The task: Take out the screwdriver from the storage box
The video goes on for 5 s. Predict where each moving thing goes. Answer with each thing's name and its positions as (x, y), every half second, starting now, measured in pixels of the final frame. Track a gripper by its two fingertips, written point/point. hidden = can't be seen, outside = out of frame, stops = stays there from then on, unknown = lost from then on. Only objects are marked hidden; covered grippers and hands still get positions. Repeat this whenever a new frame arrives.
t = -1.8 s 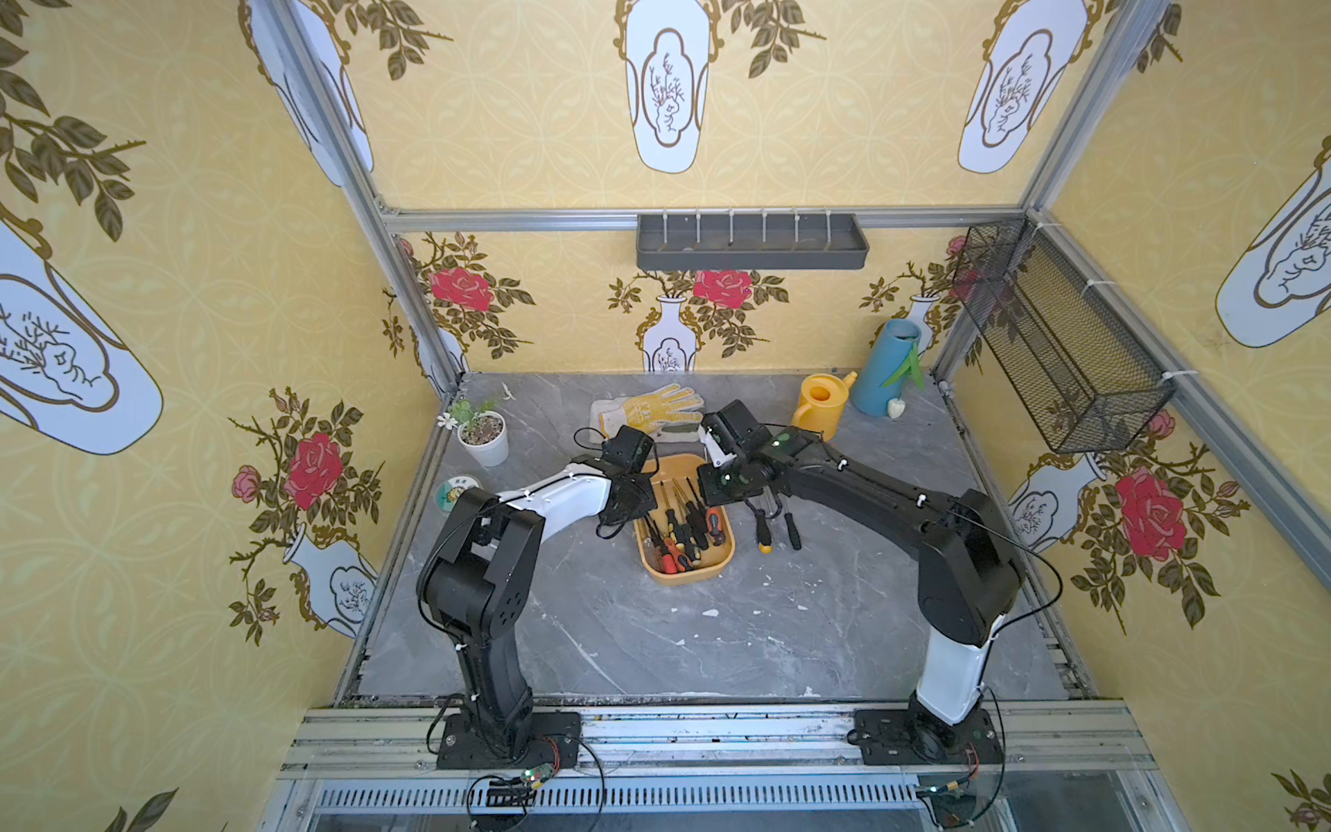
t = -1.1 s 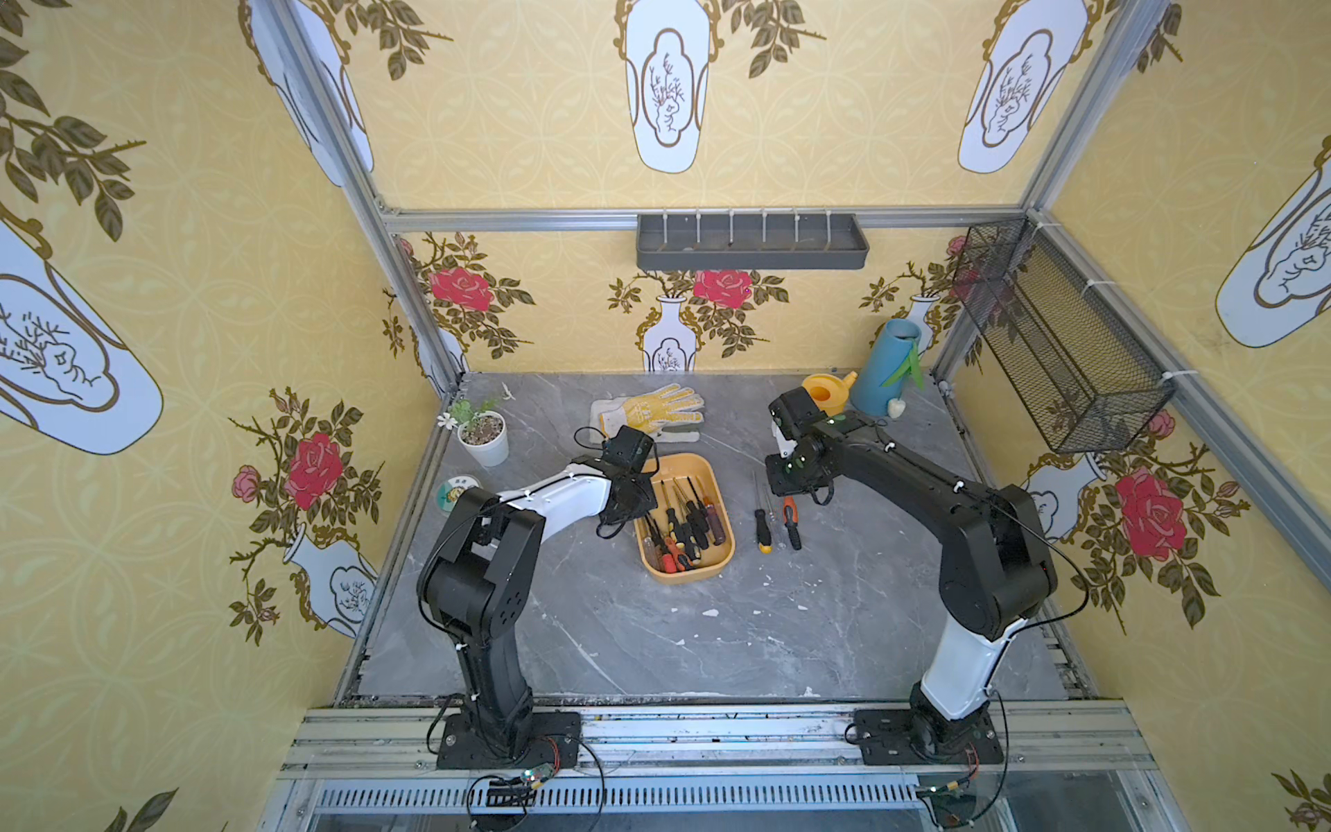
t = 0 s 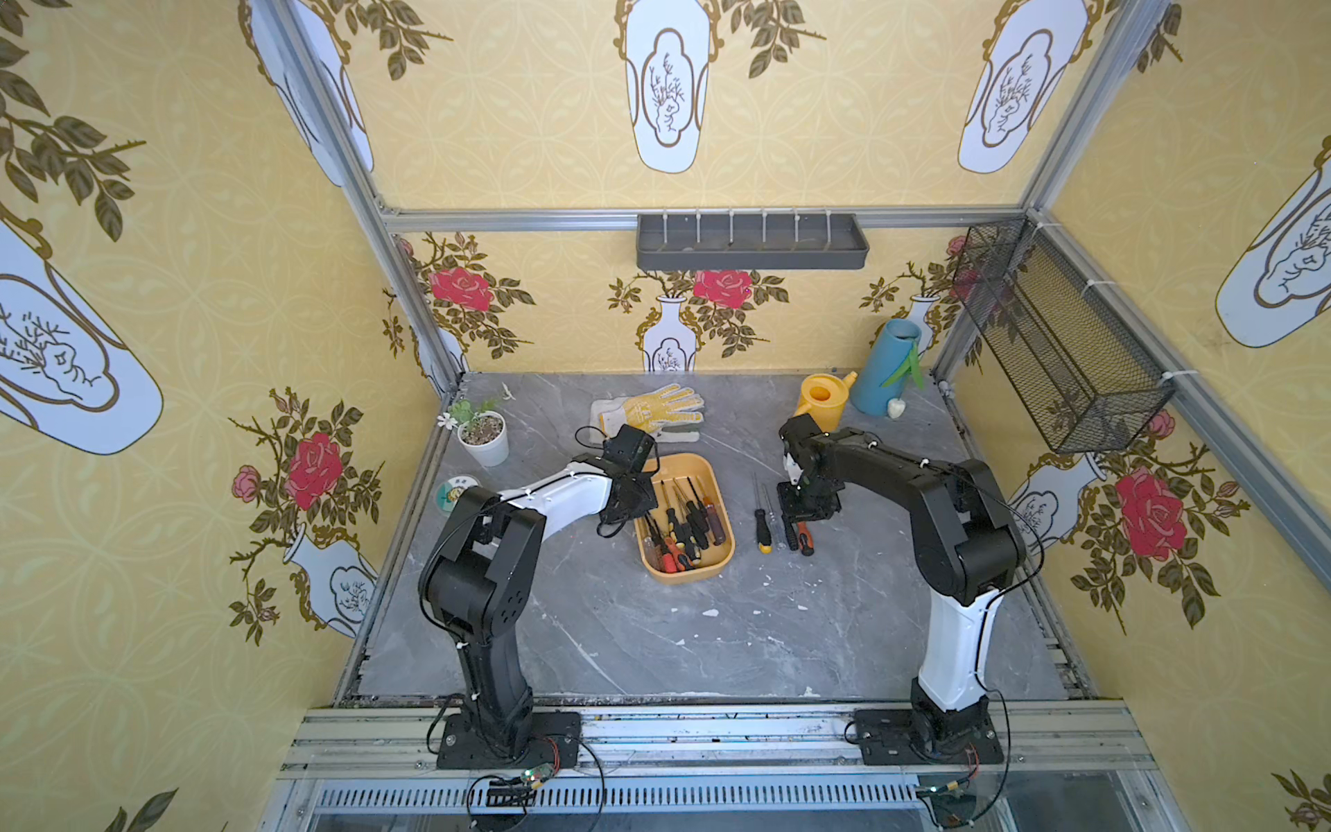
black screwdriver with yellow cap: (761, 522) (761, 522) (736, 516) stops
dark purple screwdriver: (709, 514) (709, 514) (709, 514) (709, 514) (709, 514) (709, 514) (709, 514) (709, 514) (709, 514) (715, 505) (745, 500)
robot's right gripper: (791, 520)/(800, 519) (782, 520)/(792, 519) (776, 511)/(798, 510) (748, 484)/(778, 477) (702, 486)/(730, 476) (679, 507)/(702, 497) (682, 520)/(701, 512) (686, 522)/(698, 517) (694, 517)/(701, 513) (696, 505)/(704, 502) (739, 486)/(748, 485)

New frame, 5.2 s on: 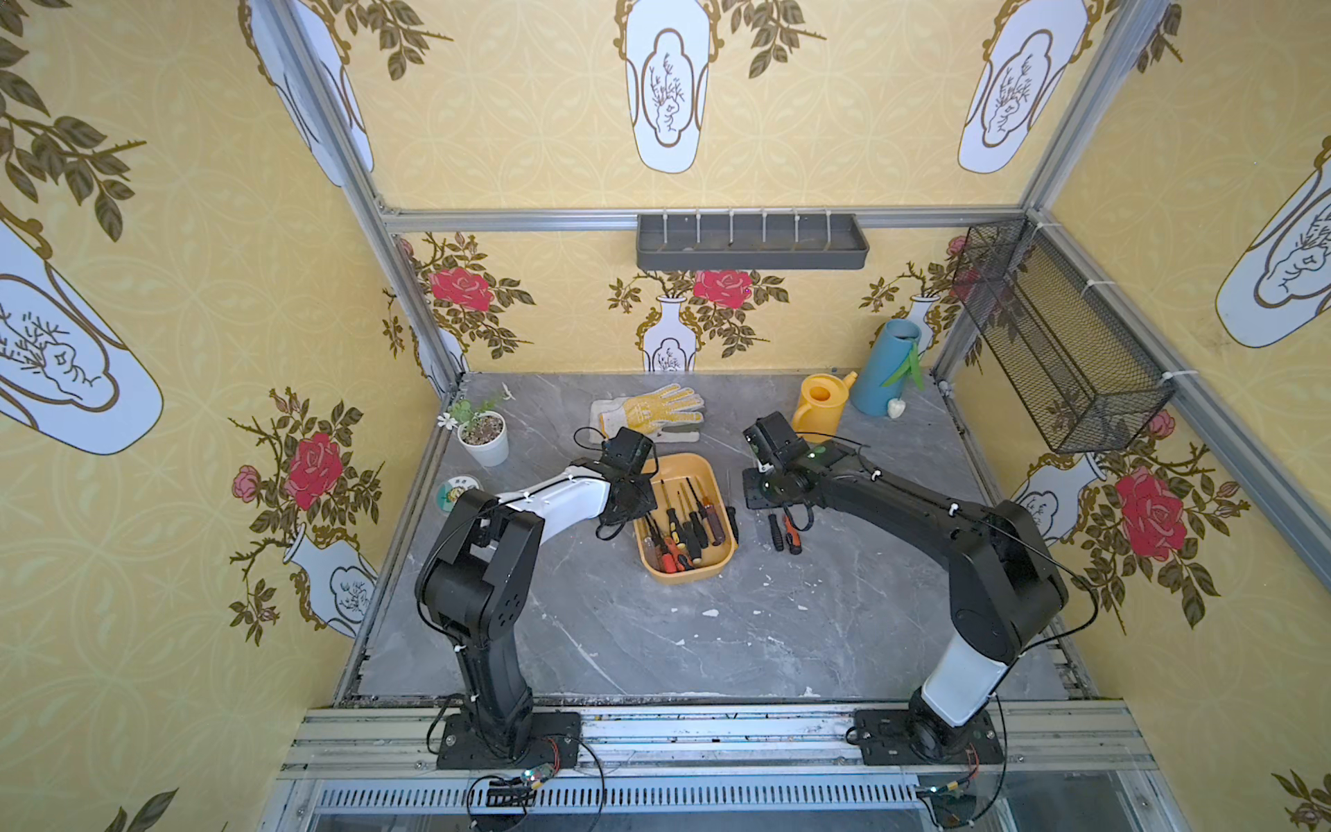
robot's right gripper: (754, 492)/(763, 492) (751, 521)/(760, 521) (742, 527)/(760, 527) (733, 495)/(755, 495) (703, 485)/(724, 481) (686, 504)/(706, 497) (678, 528)/(695, 521) (680, 535)/(693, 531) (679, 538)/(691, 534) (687, 536)/(694, 534) (684, 515)/(692, 514)

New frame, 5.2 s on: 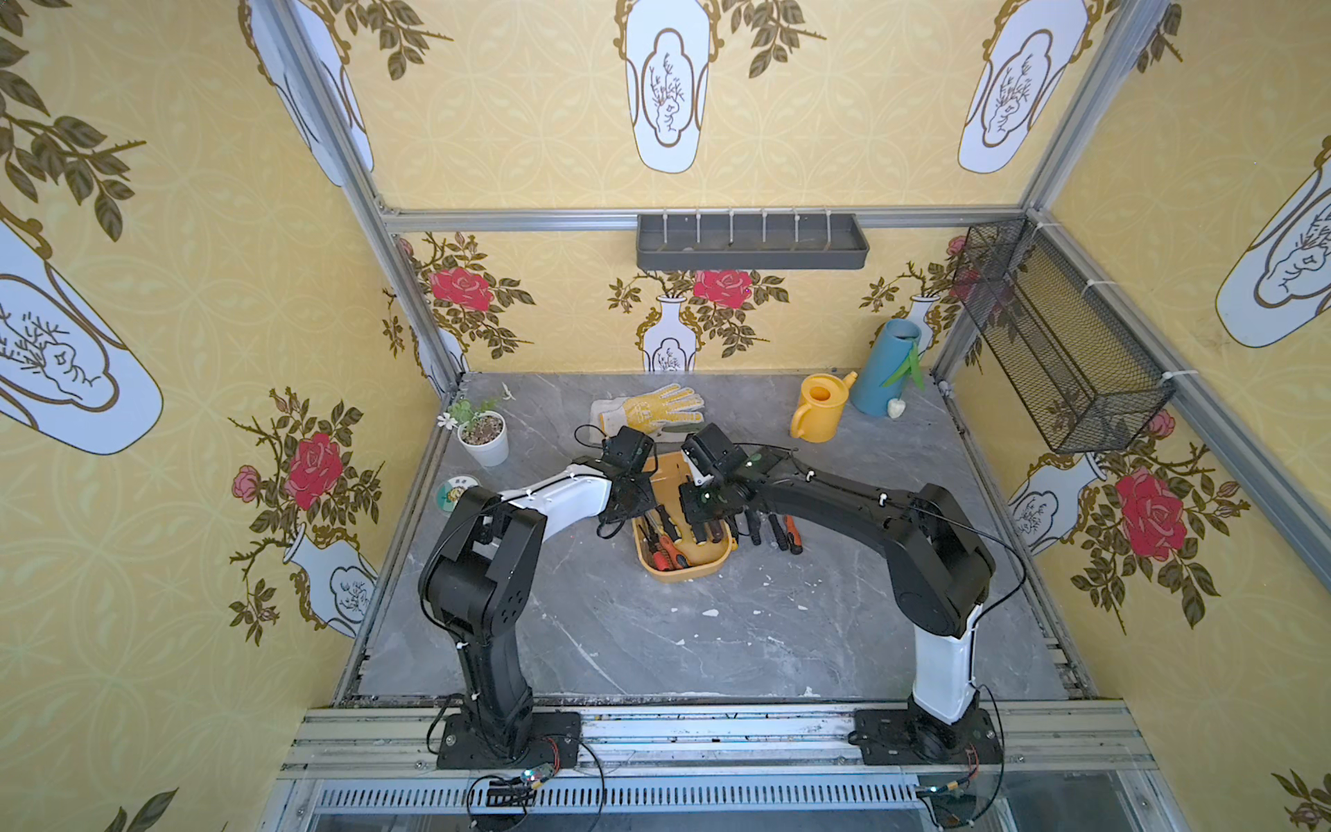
black and green screwdriver: (699, 518) (730, 508) (743, 512) (743, 520) stops
robot's right gripper: (686, 510)/(693, 508) (715, 491)/(723, 490) (742, 494)/(750, 493) (734, 507)/(742, 506) (729, 513)/(746, 511) (727, 503)/(750, 501) (706, 493)/(729, 488) (693, 516)/(714, 511) (698, 516)/(715, 512) (693, 524)/(703, 522) (694, 514)/(704, 512)

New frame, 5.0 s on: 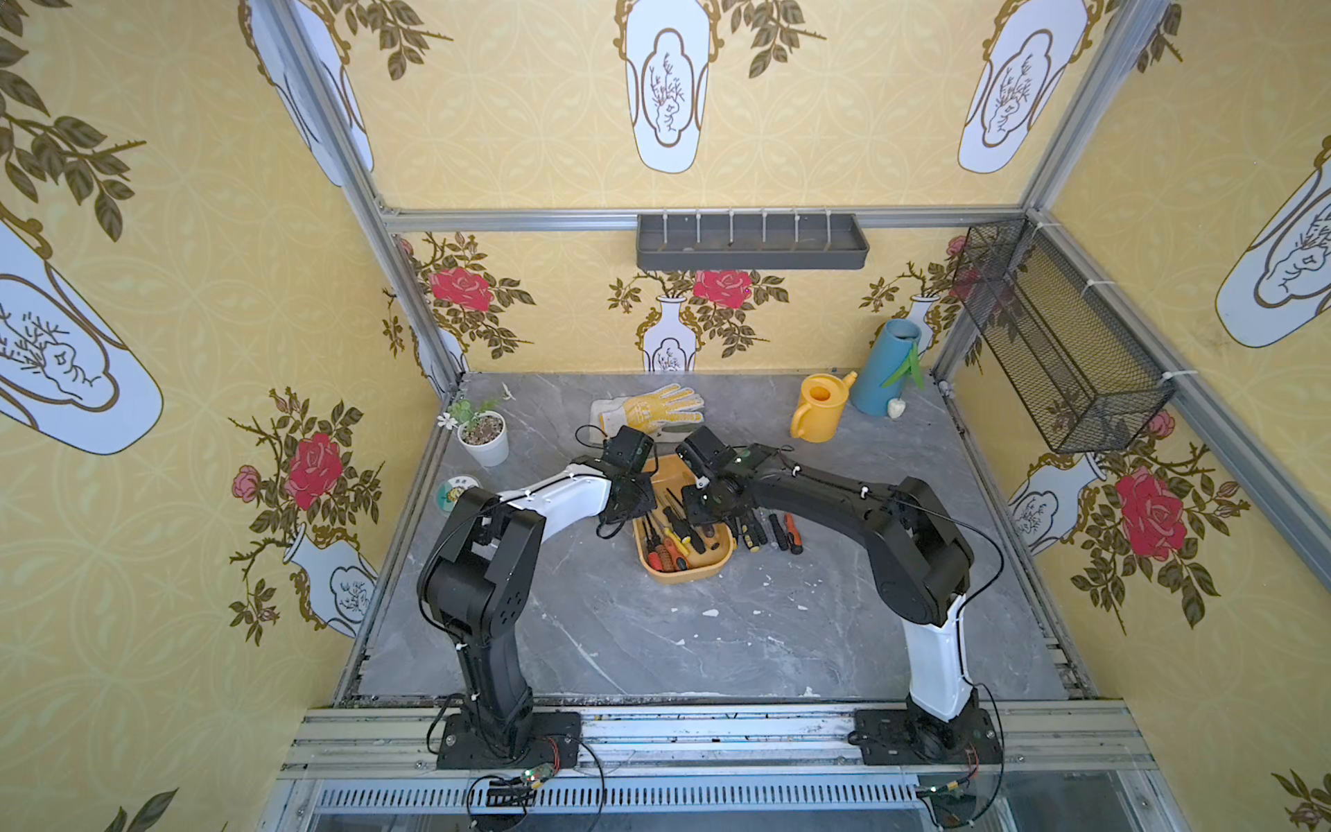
dark red screwdriver: (705, 516) (728, 501) (750, 509) (767, 518) stops
robot's right gripper: (694, 514)/(704, 512) (710, 490)/(721, 488) (762, 495)/(773, 494) (758, 515)/(769, 514) (754, 520)/(765, 519) (749, 519)/(772, 516) (724, 486)/(746, 481) (687, 507)/(703, 500) (667, 533)/(681, 528) stops

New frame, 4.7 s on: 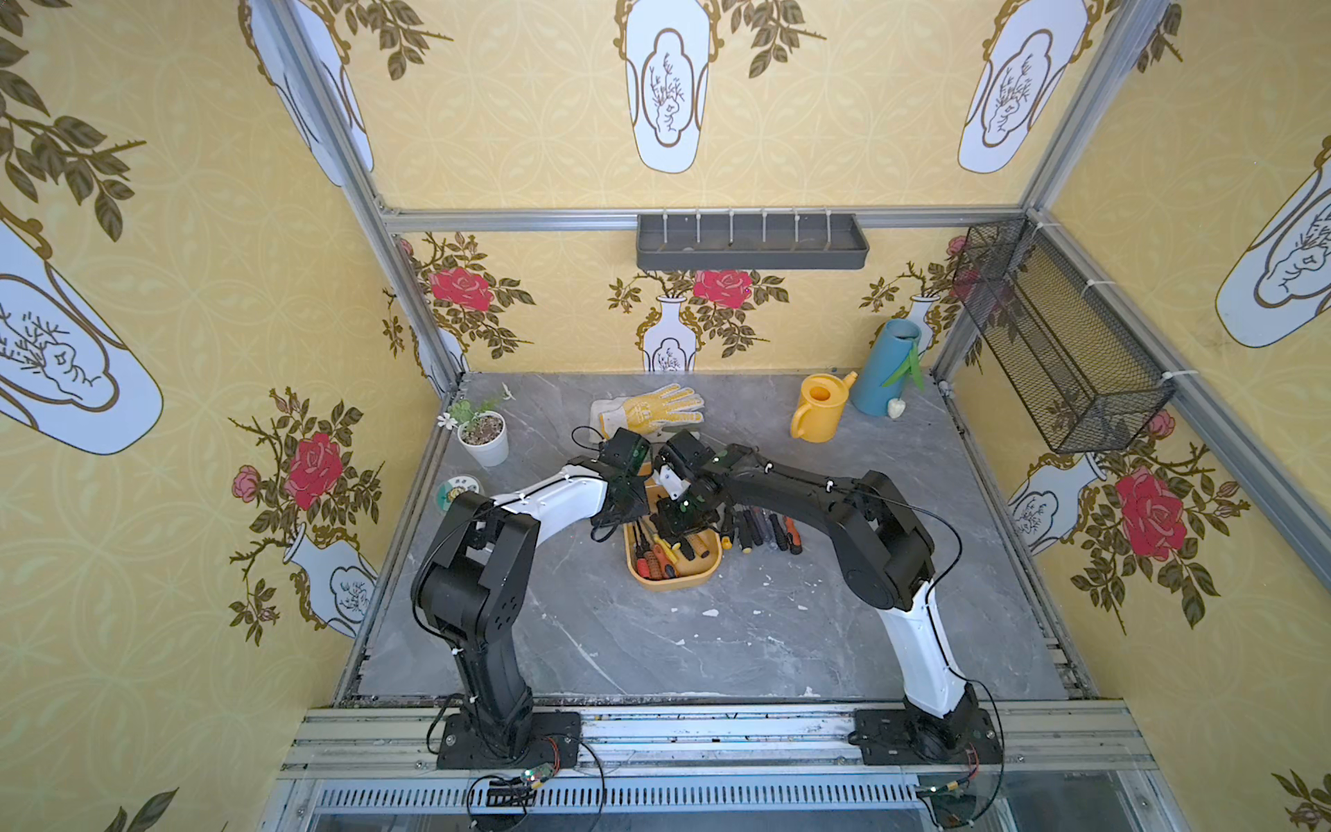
black and yellow screwdriver: (665, 524) (672, 526) (680, 526) (681, 523) (678, 527) (686, 526) (717, 514) (733, 516) (744, 520) stops
robot's right gripper: (660, 536)/(674, 532) (667, 540)/(679, 536) (678, 536)/(689, 533) (677, 535)/(691, 530) (671, 540)/(686, 536) (680, 535)/(689, 533) (696, 506)/(707, 504) (745, 498)/(756, 497) (751, 524)/(762, 523) (744, 528)/(764, 525) (734, 510)/(759, 506)

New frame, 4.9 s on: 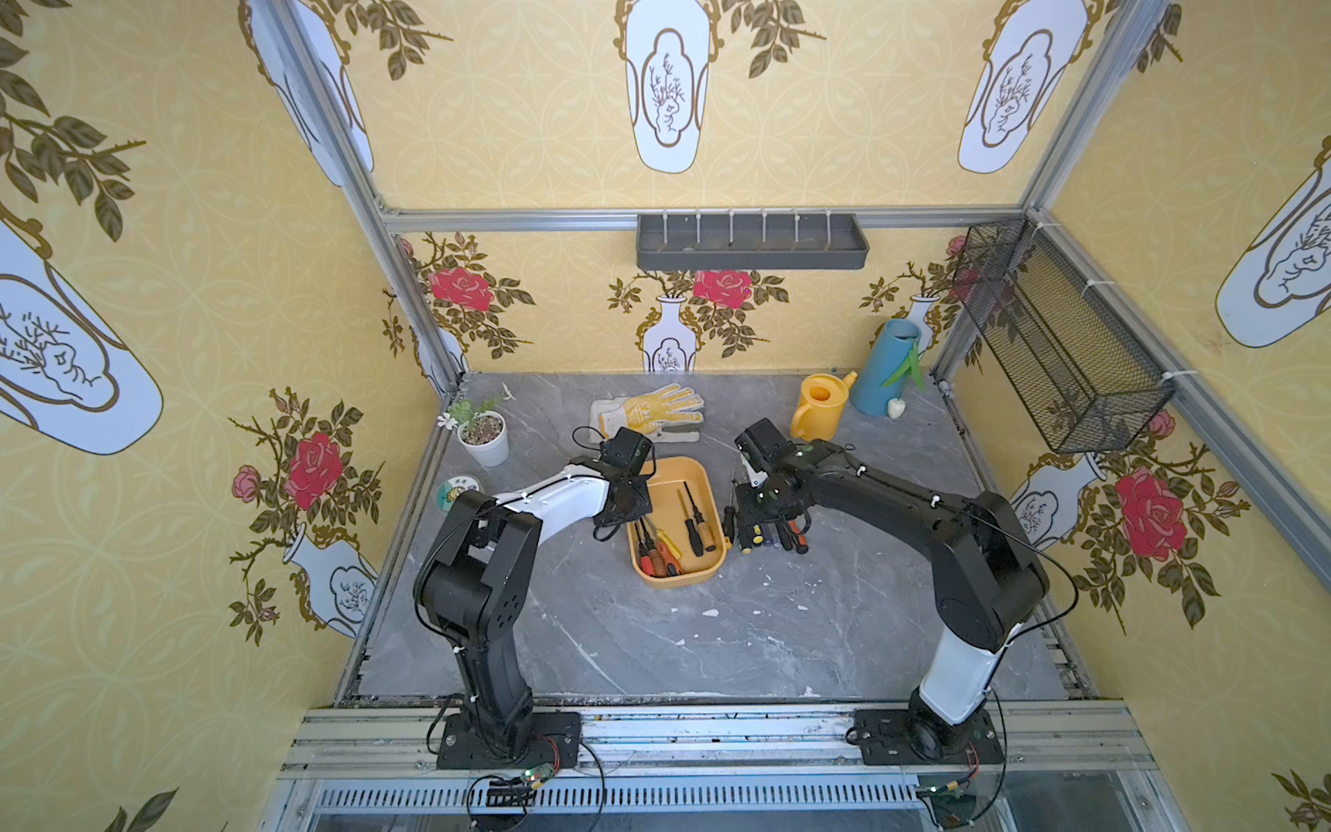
robot's right gripper: (740, 516)/(764, 512) (698, 505)/(726, 496) (681, 535)/(703, 528) (678, 544)/(696, 538) (684, 548)/(694, 544) (684, 546)/(693, 543) (682, 544)/(692, 540) (678, 536)/(687, 533) (676, 538)/(685, 535) (673, 537)/(691, 531) (671, 528)/(692, 521)

